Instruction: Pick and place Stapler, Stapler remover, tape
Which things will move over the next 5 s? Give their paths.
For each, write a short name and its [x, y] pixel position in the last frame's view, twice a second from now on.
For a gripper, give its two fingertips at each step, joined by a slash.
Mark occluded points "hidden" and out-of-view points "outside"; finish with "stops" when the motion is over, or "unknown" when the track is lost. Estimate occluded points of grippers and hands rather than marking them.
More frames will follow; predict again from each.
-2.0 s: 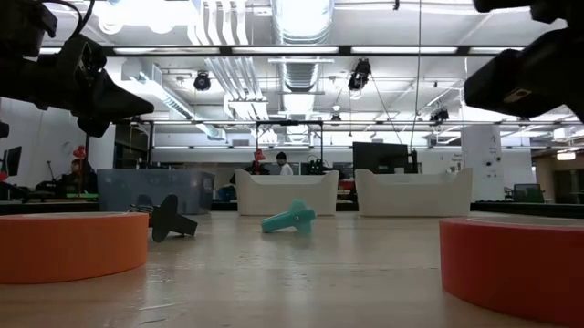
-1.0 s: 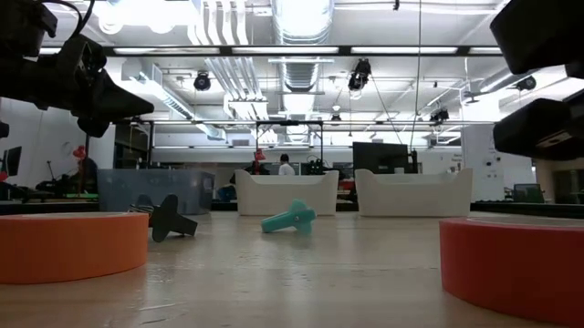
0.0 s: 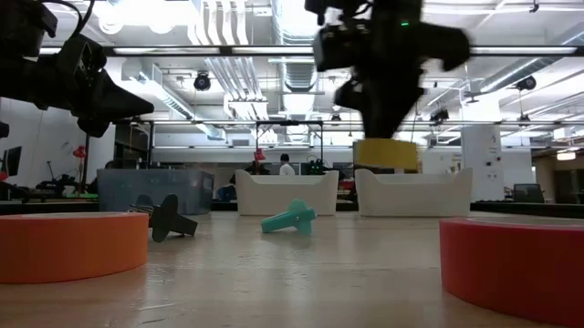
yellow tape roll: [386, 154] [316, 131] [297, 130] [295, 154] [299, 178] hidden hidden hidden hidden hidden hidden
robot's right gripper: [379, 154]/[376, 155] [315, 132]/[314, 132] [294, 124]/[294, 124] [298, 154]/[300, 154] [306, 181]/[308, 181] [309, 188]/[311, 188] [308, 188]/[312, 188] [298, 162]/[304, 164] [325, 148]/[319, 157] [422, 138]/[392, 154] [497, 179]/[449, 196]

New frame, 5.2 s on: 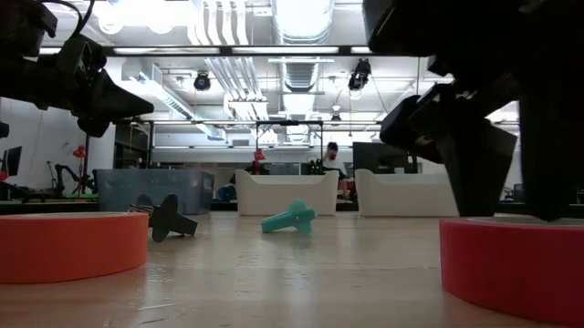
red tape roll: [527, 268] [527, 266] [476, 251] [425, 235] [415, 232] [415, 232] [417, 232] [401, 219] [356, 190] [308, 169] [273, 165]
robot's right gripper: [547, 210]/[486, 222] [498, 222]/[468, 227] [460, 220]/[455, 221] [359, 154]/[358, 154] [358, 138]/[356, 140] [394, 164]/[379, 174] [409, 215]/[392, 218] [403, 220]/[396, 221] [315, 166]/[315, 167] [287, 137]/[289, 137] [273, 163]/[275, 162]

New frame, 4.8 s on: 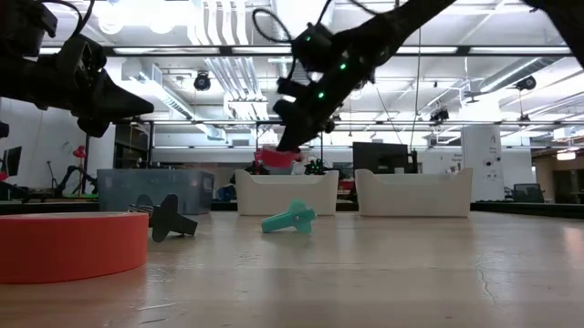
red tape roll: [278, 157] [270, 169] hidden hidden hidden hidden hidden hidden hidden hidden hidden
orange tape roll: [64, 247] [64, 247] [64, 247] [64, 247] [64, 247] [64, 247] [73, 245] [119, 234] [167, 219] [221, 183] [275, 147]
robot's right gripper: [279, 153]/[281, 152] [274, 176]/[277, 175] [275, 181]/[282, 180] [241, 158]/[246, 158] [167, 108]/[167, 111] [106, 93]/[103, 101] [67, 236]/[69, 214] [97, 260]/[98, 250] [171, 190]/[169, 189] [241, 147]/[239, 148] [269, 148]/[270, 148]

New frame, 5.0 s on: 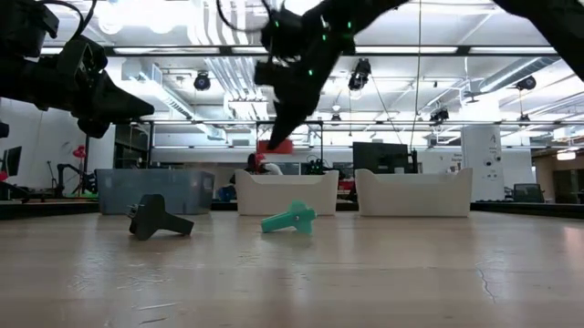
robot's right gripper: [269, 148]/[270, 148] [272, 156]/[274, 156] [262, 168]/[265, 169] [263, 165]/[271, 169] [272, 140]/[273, 142] [301, 77]/[301, 77] [374, 50]/[374, 50] [424, 40]/[424, 40] [443, 107]/[443, 107] [452, 111]/[452, 111] [461, 107]/[461, 107]

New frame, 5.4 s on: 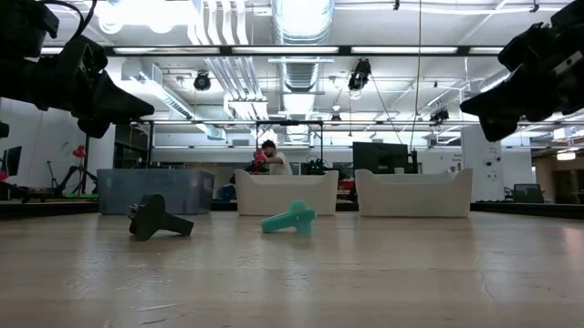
robot's left gripper: [148, 116]/[148, 115] [148, 116]/[148, 115] [149, 114]/[149, 113] [153, 55]/[153, 54] [181, 97]/[183, 85] [223, 104]/[227, 86] [280, 141]/[289, 128] [283, 194]/[293, 184] [284, 201]/[294, 192] [284, 202]/[291, 195] [282, 203]/[288, 198]

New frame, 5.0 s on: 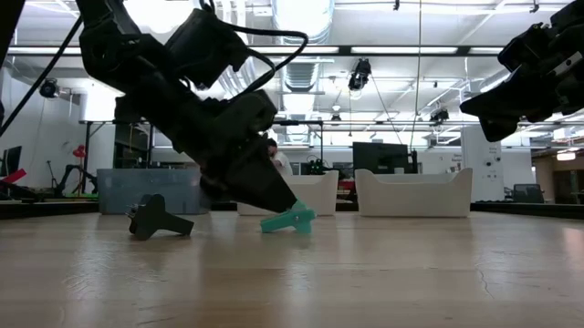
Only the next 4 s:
teal staple remover: [290, 218] [296, 218] [301, 218] [303, 214] [293, 195] [236, 157] [185, 143] [169, 161] hidden
robot's left gripper: [282, 203]/[288, 198] [290, 210]/[296, 205] [294, 204]/[297, 202] [297, 197]/[297, 197] [289, 178]/[289, 178] [229, 135]/[229, 135] [173, 113]/[173, 113] [164, 145]/[164, 145] [160, 161]/[160, 161]

